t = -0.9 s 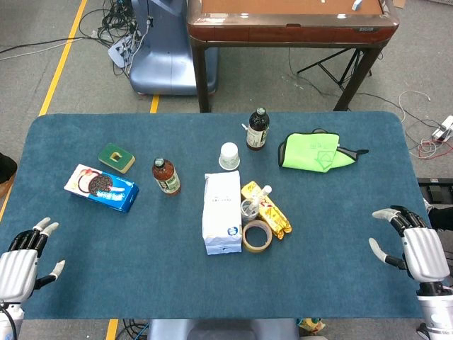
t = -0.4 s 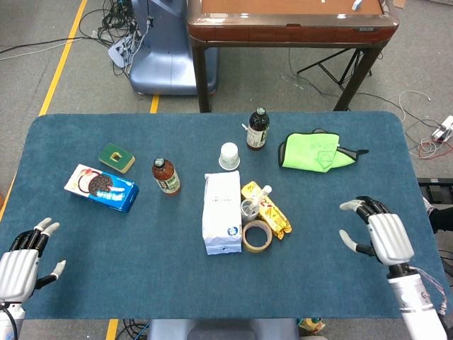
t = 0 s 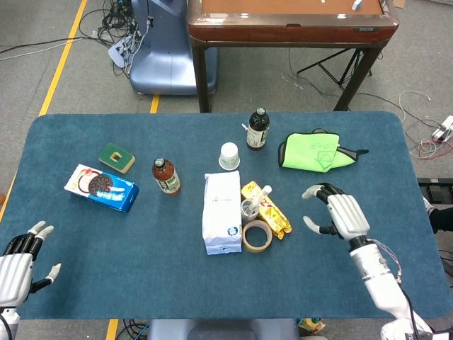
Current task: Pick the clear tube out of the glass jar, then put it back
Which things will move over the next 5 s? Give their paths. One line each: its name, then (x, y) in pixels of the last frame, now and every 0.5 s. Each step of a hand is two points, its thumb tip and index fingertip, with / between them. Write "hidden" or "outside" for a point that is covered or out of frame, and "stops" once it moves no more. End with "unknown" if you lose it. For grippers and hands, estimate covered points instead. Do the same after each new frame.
clear tube with white cap: (257, 201) (257, 201) (257, 201) (257, 201) (256, 201) (255, 198) (254, 195) (268, 188) (278, 188) (285, 188) (296, 191)
right robot hand: (304, 217)/(303, 196) (277, 210)/(277, 188) (256, 207)/(256, 190) (254, 204)/(255, 192) (254, 200)/(254, 194) (253, 199)/(253, 192) (253, 196)/(253, 189) (268, 191)/(267, 182) (277, 191)/(276, 182) (283, 192)/(281, 184) (295, 194)/(294, 185)

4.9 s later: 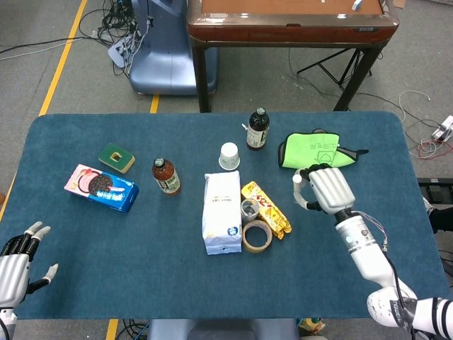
clear tube with white cap: (297, 190) (294, 193) (292, 195) (295, 192) (289, 193) (294, 190) (291, 194) (275, 191) (260, 191) (256, 197) (253, 202)
left robot hand: (57, 264)/(50, 227) (58, 264)/(51, 228) (58, 264)/(51, 228) (59, 264)/(52, 228) (58, 265)/(51, 229) (58, 265)/(52, 229) (57, 265)/(51, 229) (55, 266)/(48, 230) (52, 268)/(45, 231) stops
right robot hand: (295, 193)/(294, 184) (293, 195)/(292, 187) (291, 195)/(291, 188) (294, 193)/(294, 186) (290, 194)/(289, 187) (293, 192)/(292, 184) (290, 195)/(289, 188) (275, 193)/(274, 185) (260, 192)/(258, 184) (255, 200)/(254, 191) (253, 206)/(252, 198)

